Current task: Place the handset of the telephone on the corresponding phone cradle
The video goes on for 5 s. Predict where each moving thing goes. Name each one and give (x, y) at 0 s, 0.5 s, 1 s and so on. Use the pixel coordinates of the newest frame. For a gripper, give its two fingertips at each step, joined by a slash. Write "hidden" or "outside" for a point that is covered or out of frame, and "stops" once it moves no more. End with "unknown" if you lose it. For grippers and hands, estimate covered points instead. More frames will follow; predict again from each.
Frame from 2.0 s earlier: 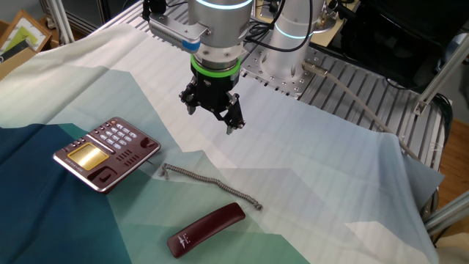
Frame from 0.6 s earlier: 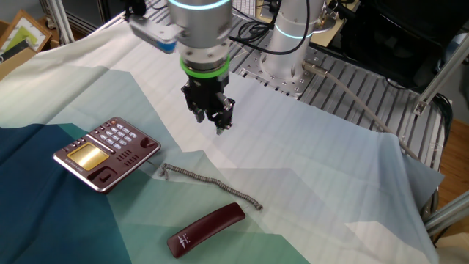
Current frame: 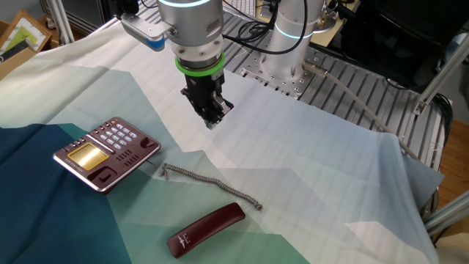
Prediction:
black two-finger gripper: (207, 126)/(211, 129) (207, 126)/(211, 129) (207, 126)/(211, 129) (207, 126)/(211, 129) (208, 126)/(211, 129) (209, 126)/(213, 128) (212, 127)/(215, 129) (210, 148)/(214, 150) (208, 174)/(212, 176) (207, 188)/(211, 190) (207, 191)/(211, 193)

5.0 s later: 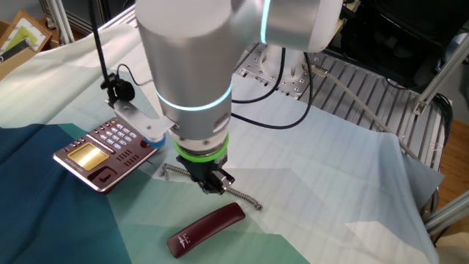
black two-finger gripper: (207, 191)/(211, 193) (210, 189)/(215, 191) (207, 189)/(212, 191) (207, 189)/(211, 191) (207, 189)/(212, 191) (207, 190)/(212, 192) (207, 189)/(211, 191) (208, 191)/(212, 194) (210, 202)/(214, 205) (212, 213)/(216, 216) (215, 229)/(219, 233)

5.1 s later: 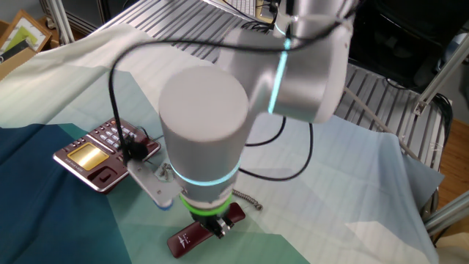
black two-finger gripper: (216, 232)/(220, 236) (215, 235)/(219, 239) (214, 236)/(219, 242) (213, 235)/(218, 242) (204, 220)/(219, 247) (202, 220)/(217, 248) (200, 221)/(214, 250) (199, 224)/(213, 252) (198, 227)/(211, 253) (196, 230)/(209, 252) (197, 227)/(208, 248)

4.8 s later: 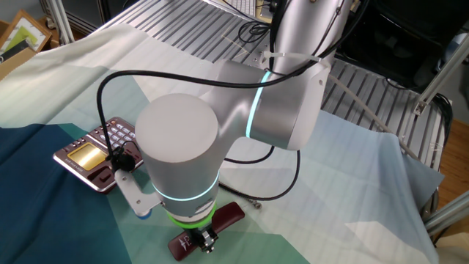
maroon telephone handset: (206, 230) (207, 221) (207, 210) (193, 196) (177, 191) (163, 190) (166, 191) (164, 195) (171, 191) (173, 190) (162, 194)
grey coiled telephone cord: (211, 183) (210, 181) (210, 178) (202, 173) (196, 169) (193, 169) (194, 170) (193, 172) (196, 172) (196, 172) (192, 172)
black two-finger gripper: (196, 230)/(208, 251) (197, 221)/(209, 243) (199, 210)/(212, 229) (188, 197)/(202, 214) (171, 191)/(185, 208) (156, 191)/(170, 208) (157, 191)/(171, 209) (154, 195)/(165, 214) (161, 189)/(172, 209) (163, 189)/(173, 209) (152, 194)/(162, 215)

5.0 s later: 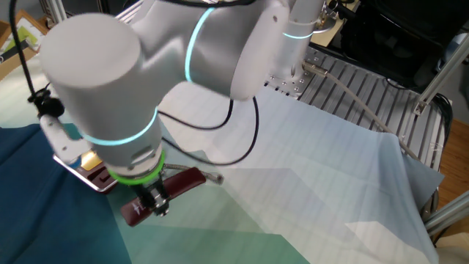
maroon telephone handset: (162, 194) (162, 194) (162, 194) (125, 163) (119, 159) (125, 158) (132, 153) (130, 153) (127, 158) stops
grey coiled telephone cord: (192, 172) (192, 172) (192, 172) (186, 159) (183, 158) stops
black two-finger gripper: (152, 194)/(162, 215) (152, 194)/(162, 215) (152, 194)/(162, 215) (116, 160)/(130, 174) (109, 156)/(123, 169) (116, 155)/(129, 168) (122, 149)/(136, 161) (122, 149)/(138, 161) (119, 154)/(135, 167) stops

